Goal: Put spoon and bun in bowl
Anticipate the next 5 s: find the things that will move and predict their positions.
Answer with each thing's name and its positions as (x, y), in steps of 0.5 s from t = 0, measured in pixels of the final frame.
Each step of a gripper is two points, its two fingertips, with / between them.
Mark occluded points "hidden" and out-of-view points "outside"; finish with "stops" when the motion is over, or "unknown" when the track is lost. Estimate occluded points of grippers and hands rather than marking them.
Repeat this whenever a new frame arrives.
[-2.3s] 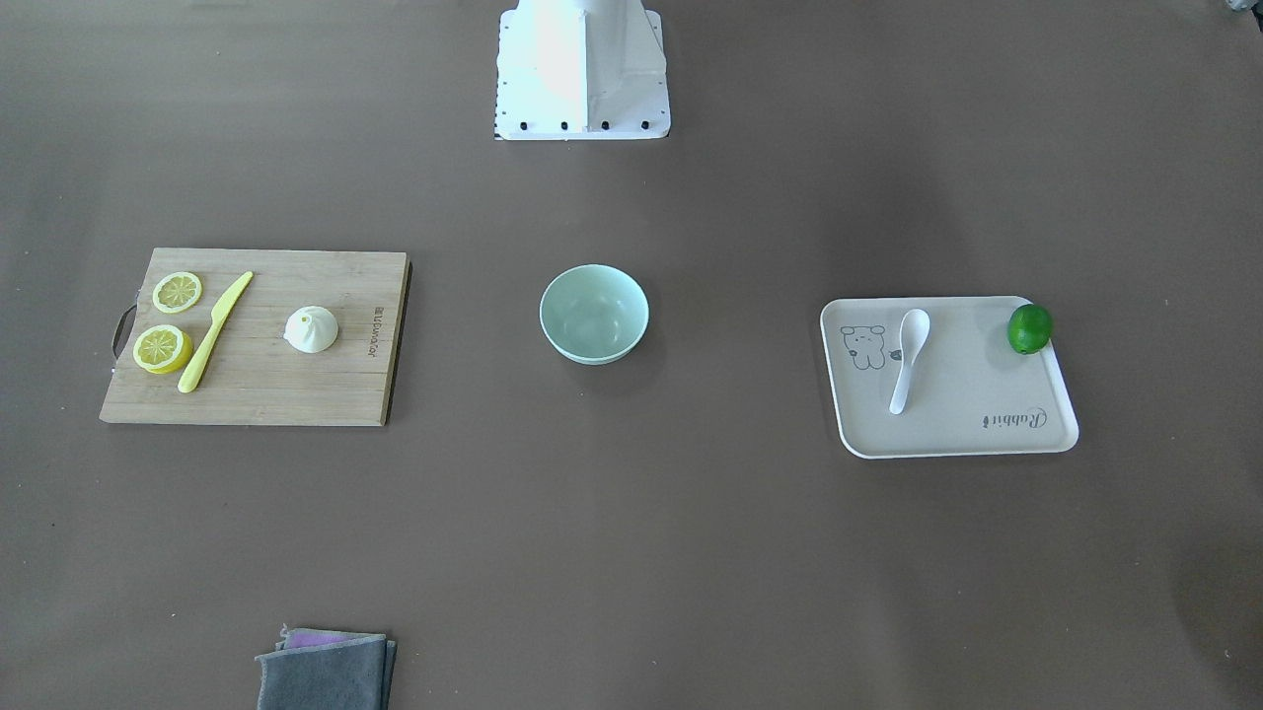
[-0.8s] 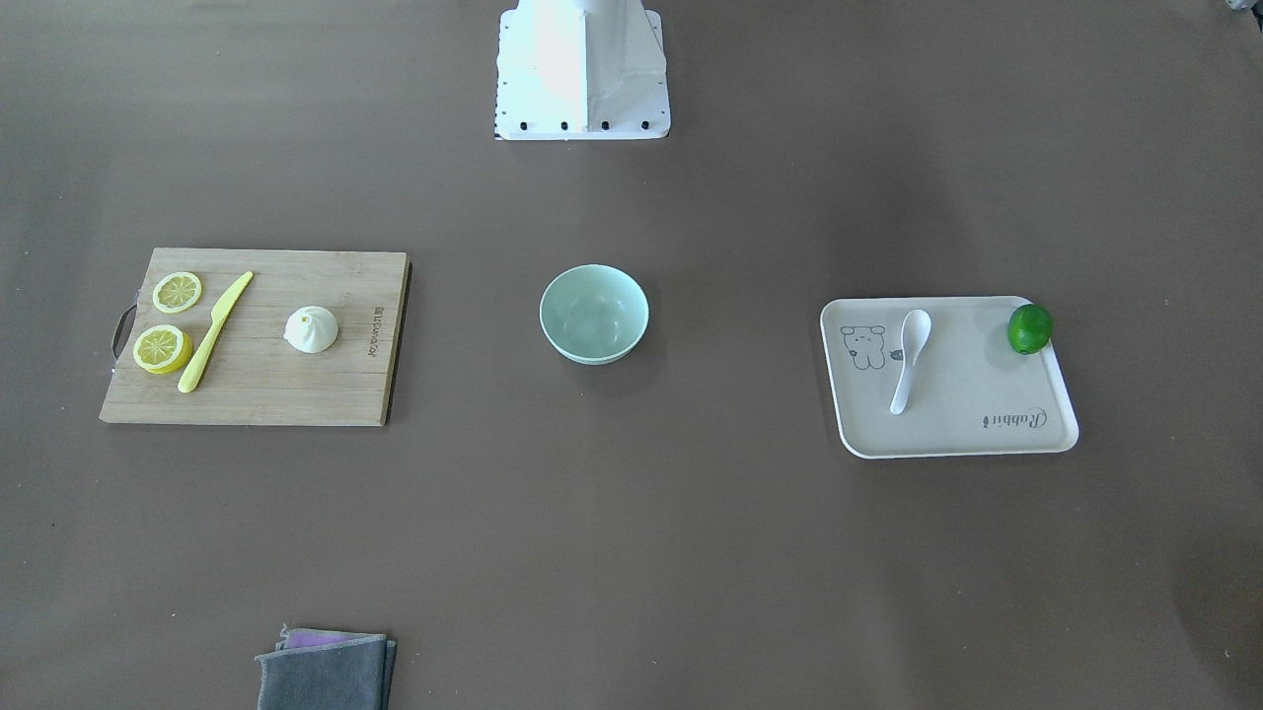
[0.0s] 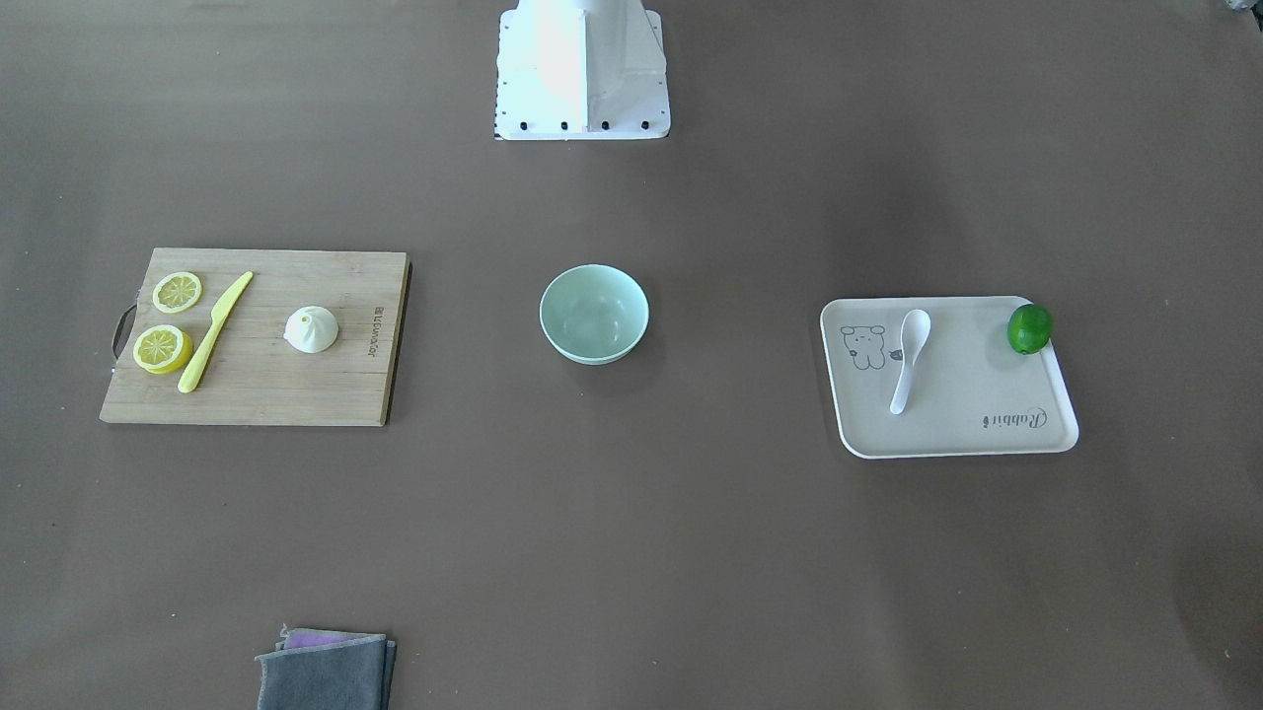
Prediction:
robot's left gripper: outside outside outside outside outside/(1213, 294) (1135, 346)/(1057, 319) (993, 359)/(923, 333) (942, 378)/(875, 356) (939, 395)/(874, 374) (932, 398)/(878, 380) (917, 396)/(889, 387)
robot's right gripper: outside outside outside outside outside outside outside (45, 288)/outside (110, 279)/(29, 302) (136, 276)/(57, 300) (146, 275)/(68, 300)

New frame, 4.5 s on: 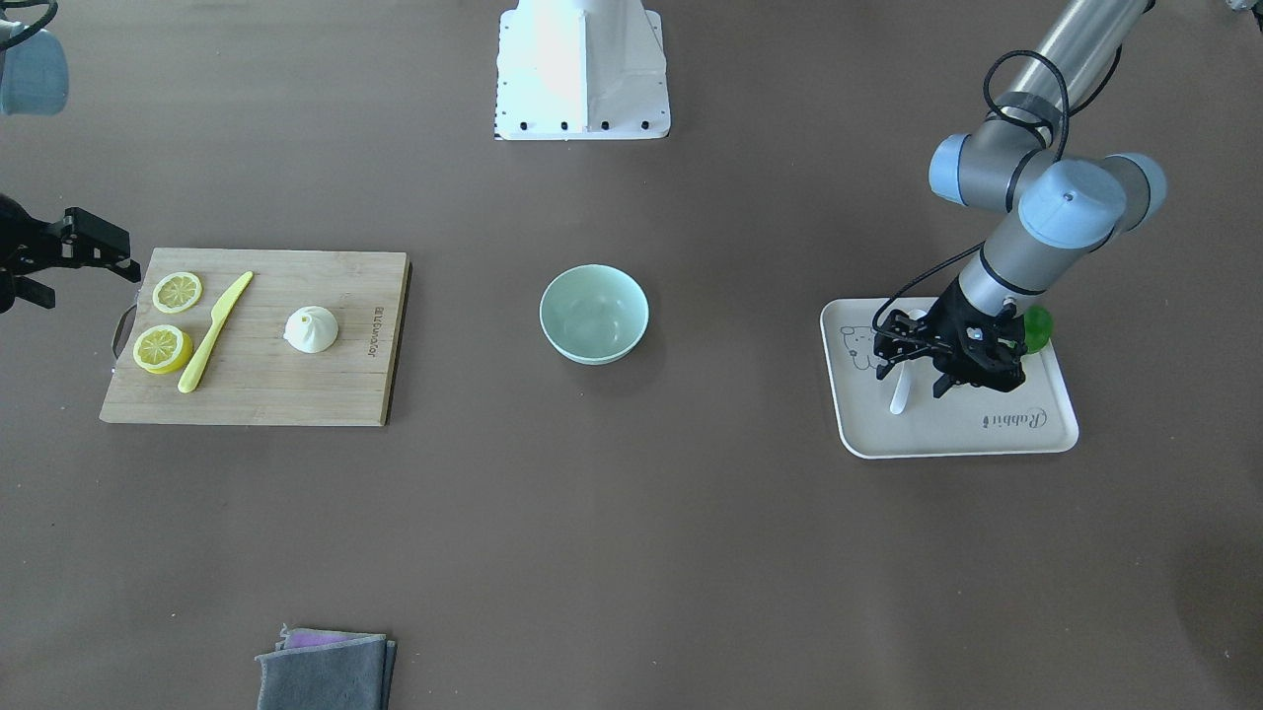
white spoon: (910, 355) (908, 352) (906, 350) (889, 347) (868, 344) (847, 342) (818, 340) (787, 338) (736, 335) (670, 330) (605, 326)
white bun: (310, 329) (310, 329) (310, 329) (310, 329) (310, 329) (310, 329) (310, 329) (310, 329) (318, 327) (331, 323) (345, 318)
robot's left gripper: (932, 398)/(879, 380) (915, 396)/(892, 388) (905, 388)/(892, 384) (891, 378)/(879, 373) (877, 383)/(863, 378) (849, 380)/(835, 375) (819, 381)/(804, 377) (800, 380)/(786, 376) (715, 367)/(701, 364) (624, 338)/(610, 334) (593, 341)/(580, 338)
robot's right gripper: (137, 276)/(58, 300) (147, 275)/(69, 300) (175, 278)/(96, 301) (244, 292)/(165, 307) (325, 311)/(250, 322) (342, 331)/(280, 339) (334, 330)/(283, 336) (318, 330)/(307, 332) (309, 328)/(299, 329) (335, 320)/(327, 320) (344, 317)/(335, 317)

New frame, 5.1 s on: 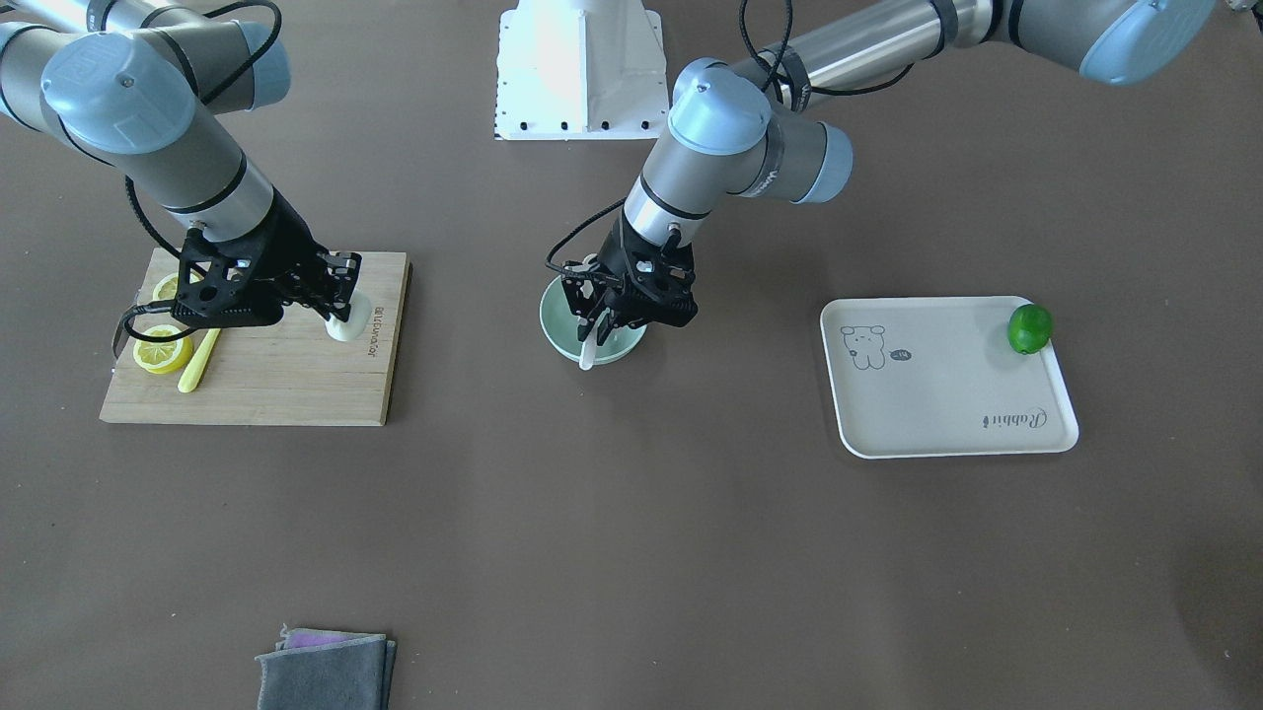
white bun: (347, 318) (404, 301) (460, 285) (516, 294) (564, 305) (572, 302) (579, 298) stops
robot's left gripper: (592, 343)/(578, 340) (610, 347)/(564, 335) (711, 378)/(641, 356) (837, 386)/(763, 355) (917, 391)/(840, 365) (930, 392)/(853, 366) (930, 391)/(853, 365) (909, 372)/(837, 342) (1028, 388)/(944, 360) outside/(1166, 350) outside
robot's right gripper: (346, 317)/(337, 317) (378, 309)/(370, 309) (457, 288)/(449, 289) (518, 281)/(510, 282) (572, 307)/(563, 307) (598, 321)/(587, 322) (623, 305)/(558, 310) (526, 273)/(445, 283) (263, 306)/(168, 328) (47, 314)/outside outside

